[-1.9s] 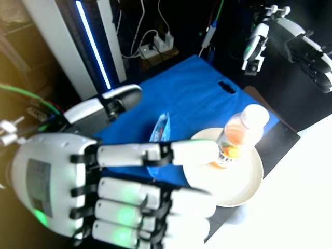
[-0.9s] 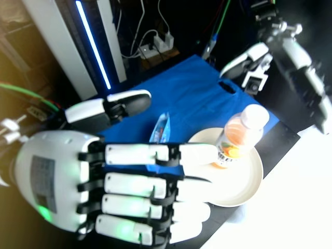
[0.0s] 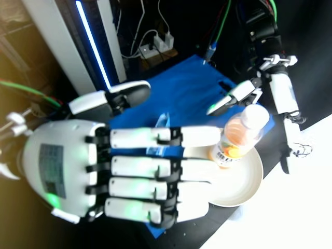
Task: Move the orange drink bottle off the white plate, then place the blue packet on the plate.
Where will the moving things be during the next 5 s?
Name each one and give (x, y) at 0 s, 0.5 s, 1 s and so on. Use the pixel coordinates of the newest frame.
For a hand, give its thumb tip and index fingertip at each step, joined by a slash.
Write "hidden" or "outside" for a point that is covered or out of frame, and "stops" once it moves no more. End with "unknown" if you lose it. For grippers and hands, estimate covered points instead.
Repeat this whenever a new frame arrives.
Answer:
orange drink bottle: (239, 137) (238, 138) (237, 137) (240, 121) (238, 83) (227, 79) (215, 80) (203, 80) (204, 81) (205, 84) (205, 85)
left robot hand: (149, 89)/(220, 135) (150, 86)/(220, 129) (150, 83)/(220, 121) (150, 81)/(219, 115) (150, 78)/(220, 109) (150, 74)/(221, 105) (149, 71)/(221, 100) (149, 68)/(221, 96) (149, 68)/(221, 95) (151, 80)/(224, 97) (150, 108)/(217, 127)
right robot hand: (208, 114)/(287, 173) (210, 121)/(266, 172) (211, 125)/(239, 162) (212, 110)/(236, 147) (209, 77)/(233, 106) (201, 73)/(224, 99) (193, 72)/(214, 96) (185, 71)/(205, 93) (187, 71)/(209, 97) (194, 60)/(230, 99) (212, 58)/(268, 99)

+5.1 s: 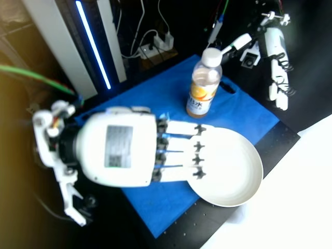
blue packet: (158, 146) (158, 146) (158, 146) (158, 146) (156, 149) (161, 147) (185, 137) (213, 137) (213, 151) (214, 163) (215, 163)
left robot hand: (149, 111)/(215, 132) (139, 108)/(200, 142) (141, 115)/(189, 143) (146, 122)/(183, 140) (149, 129)/(175, 141) (155, 128)/(176, 137) (179, 118)/(201, 127) (208, 120)/(231, 129) (209, 135)/(229, 143) (209, 147)/(228, 155) (207, 144)/(237, 155)
right robot hand: (214, 58)/(272, 100) (218, 59)/(296, 100) (222, 56)/(301, 96) (220, 56)/(298, 98) (219, 56)/(296, 98) (219, 56)/(294, 97) (218, 54)/(292, 95) (217, 53)/(290, 95) (212, 51)/(282, 93) (209, 50)/(276, 92) (209, 50)/(275, 91)

